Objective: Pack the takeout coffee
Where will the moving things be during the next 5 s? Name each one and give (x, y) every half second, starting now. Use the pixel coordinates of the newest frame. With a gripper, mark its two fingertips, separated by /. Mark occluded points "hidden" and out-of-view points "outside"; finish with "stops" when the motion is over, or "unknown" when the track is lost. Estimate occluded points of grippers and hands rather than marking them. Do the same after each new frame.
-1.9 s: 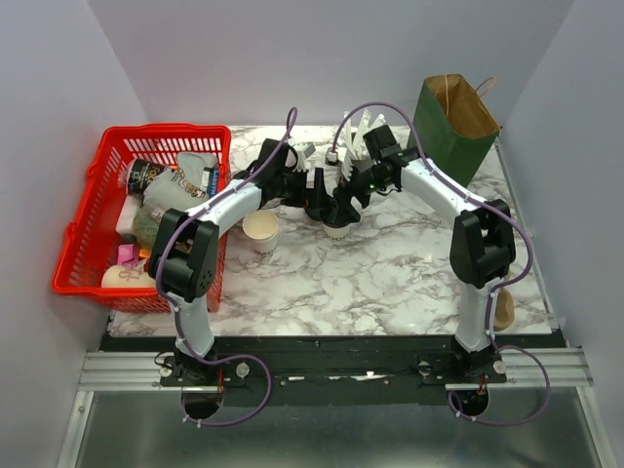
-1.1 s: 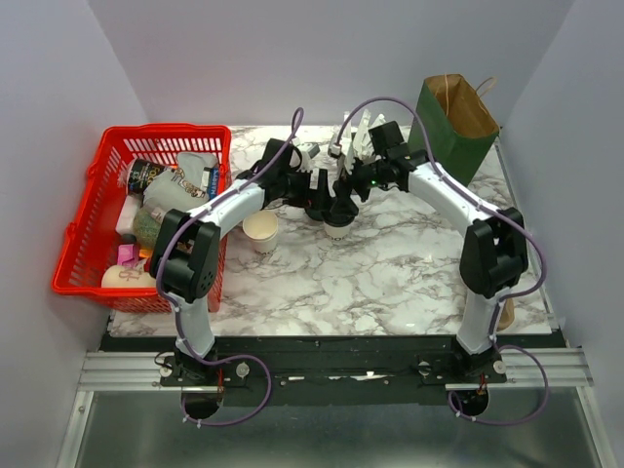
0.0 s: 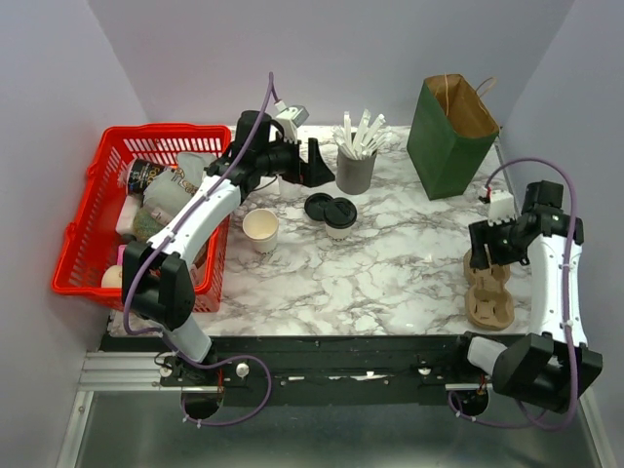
brown cardboard cup carrier: (488, 287) (488, 287) (488, 287) (488, 287) (488, 287) (494, 279) (469, 263) (426, 282) (420, 309) stops
robot's left gripper: (312, 169)/(333, 176) (304, 165)/(328, 173) (299, 171)/(323, 178) (298, 170)/(321, 177) (298, 171)/(322, 178) (299, 171)/(323, 177) (299, 169)/(322, 175) (287, 154)/(312, 164) (282, 152)/(308, 162) stops
robot's right gripper: (470, 264)/(493, 258) (482, 283)/(501, 279) (482, 280)/(503, 279) (479, 289)/(501, 288) (483, 289)/(500, 288) (488, 288)/(498, 288) (495, 258)/(504, 255) (428, 290)/(428, 281) (431, 315)/(421, 289) (417, 166)/(436, 144) (435, 115)/(461, 101)

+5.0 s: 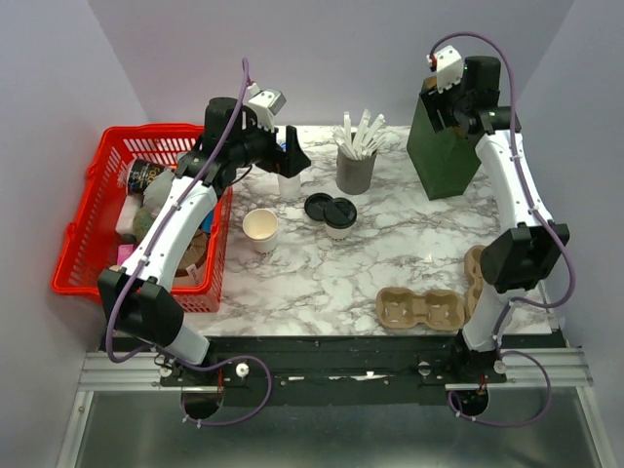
green paper bag: (451, 137) (453, 139) (449, 152) (428, 185) (420, 201) (419, 203) (419, 204) (419, 205) (420, 202) (419, 195) (417, 192)
robot's left gripper: (284, 150)/(309, 161) (284, 150)/(309, 161) (300, 142)/(320, 156) (351, 115)/(363, 142) (407, 133)/(411, 165) (409, 158)/(410, 191) (420, 165)/(421, 186) (425, 176)/(425, 186) (425, 180)/(425, 180) (412, 163)/(412, 163) (412, 165)/(412, 165)
robot's right gripper: (435, 116)/(461, 101) (453, 140)/(457, 137) (455, 169)/(455, 169) (443, 207)/(443, 207) (437, 224)/(437, 224) (438, 224)/(438, 224) (437, 227)/(437, 227) (438, 228)/(438, 228) (445, 227)/(452, 196) (436, 279)/(435, 255) (440, 274)/(449, 240)

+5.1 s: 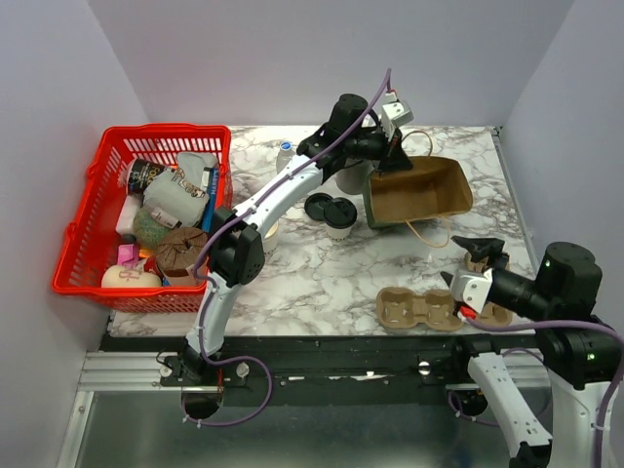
green paper bag: (417, 192) (414, 190) (416, 192) (416, 193) (415, 193) (415, 193) (416, 194) (415, 197) (411, 202) (403, 216) (405, 227)
brown cardboard cup carrier: (420, 309) (420, 309) (420, 309) (420, 309) (420, 308) (418, 307) (427, 278) (444, 226) (417, 203) (395, 205) (393, 203)
robot's left gripper: (412, 165)/(412, 165) (413, 162)/(413, 162) (412, 169)/(412, 169) (413, 169)/(413, 169) (414, 168)/(414, 168) (414, 168)/(414, 168) (414, 169)/(414, 169) (411, 172)/(411, 172) (415, 178)/(415, 178) (410, 184)/(410, 184) (406, 192)/(406, 192)
robot's right gripper: (442, 270)/(452, 236) (433, 294)/(434, 270) (428, 313)/(426, 291) (428, 313)/(425, 292) (423, 314)/(420, 297) (420, 315)/(418, 300) (427, 291)/(427, 279) (450, 227)/(456, 213) (425, 209)/(430, 194) (399, 214)/(402, 200) (398, 213)/(400, 198)

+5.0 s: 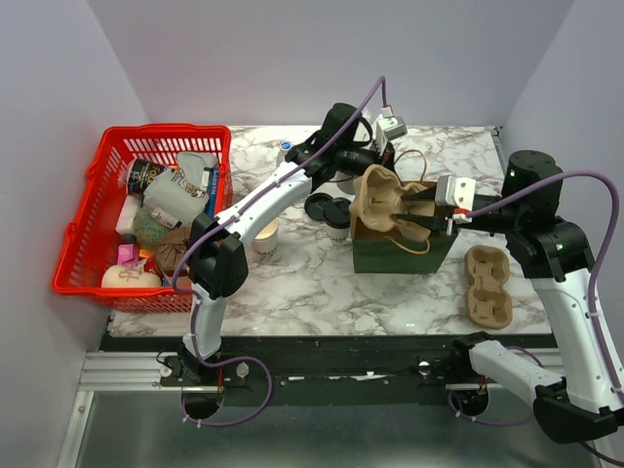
green paper bag: (405, 227) (402, 232) (401, 233) (401, 234) (402, 238) (404, 242) (405, 245) (405, 248) (404, 249) (398, 255) (396, 257)
brown cardboard cup carrier: (393, 203) (390, 201) (396, 217) (402, 234) (405, 230) (408, 227) (407, 230) (406, 242) (405, 251) (399, 258) (396, 263)
robot's left gripper: (406, 192)/(406, 192) (403, 196)/(403, 196) (399, 201)/(399, 201) (398, 203)/(398, 203) (400, 202)/(401, 206) (403, 202)/(403, 202) (400, 206)/(400, 206) stops
robot's right gripper: (398, 213)/(400, 198) (395, 210)/(398, 194) (391, 223)/(392, 209) (405, 239)/(404, 226) (407, 244)/(405, 231) (410, 229)/(409, 217) (408, 238)/(408, 227) (406, 248)/(406, 237) (404, 261)/(403, 251) (393, 268)/(393, 258) (390, 277)/(390, 267)

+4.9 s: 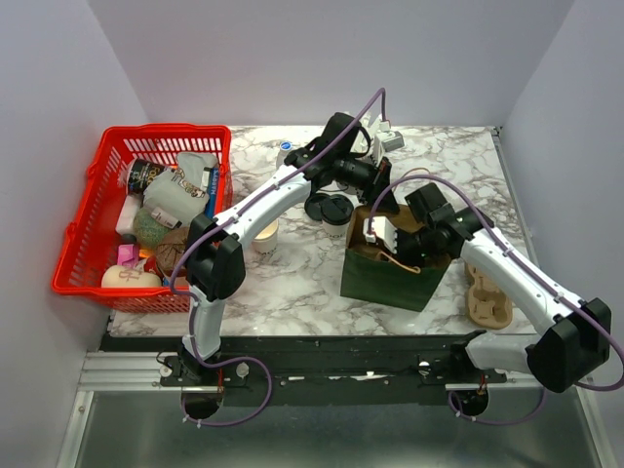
green paper bag: (396, 256) (395, 258) (399, 254) (407, 245) (403, 265) (400, 285) (391, 276) (383, 243) (328, 261) (316, 267) (305, 272)
brown cardboard cup carrier: (396, 263) hidden hidden hidden hidden (402, 290) (397, 275) (378, 257) (321, 277) (314, 281) (307, 285)
robot's left gripper: (399, 209)/(399, 209) (399, 209)/(399, 209) (398, 208)/(398, 208) (399, 205)/(399, 205) (402, 275)/(402, 275) (397, 264)/(397, 264) (398, 239)/(398, 239) (384, 198)/(384, 198) (329, 219)/(329, 219) (298, 238)/(301, 250) (286, 238)/(286, 238)
robot's right gripper: (390, 275)/(391, 265) (390, 286)/(393, 255) (393, 252)/(401, 215) (445, 158)/(491, 128) (450, 167)/(494, 148) (446, 174)/(489, 158) (443, 172)/(486, 155) (435, 153)/(476, 134) (390, 166)/(415, 140) (355, 187)/(367, 161) (340, 199)/(351, 173)

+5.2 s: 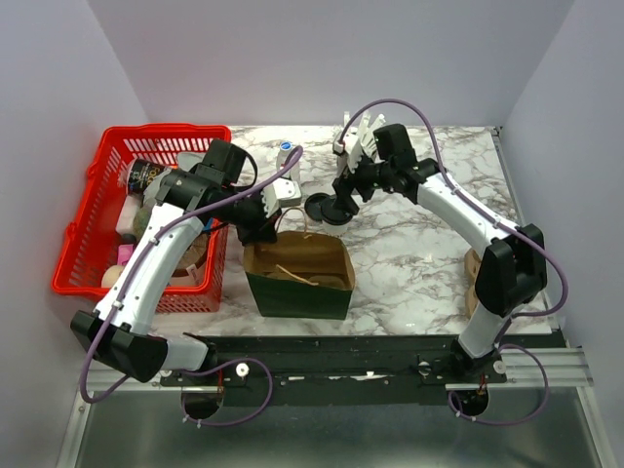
white coffee cup with black lid: (336, 215) (336, 215) (336, 215) (336, 216) (335, 216) (334, 214) (336, 215) (359, 225) (383, 239) (384, 250) (385, 252)
robot's right gripper: (333, 206)/(346, 181) (326, 207)/(340, 183) (323, 211)/(336, 187) (324, 214)/(336, 190) (324, 217)/(334, 192) (323, 218)/(334, 193) (328, 218)/(336, 195) (352, 225)/(353, 198) (391, 246)/(378, 220) (393, 259)/(376, 232) (386, 239)/(384, 207)

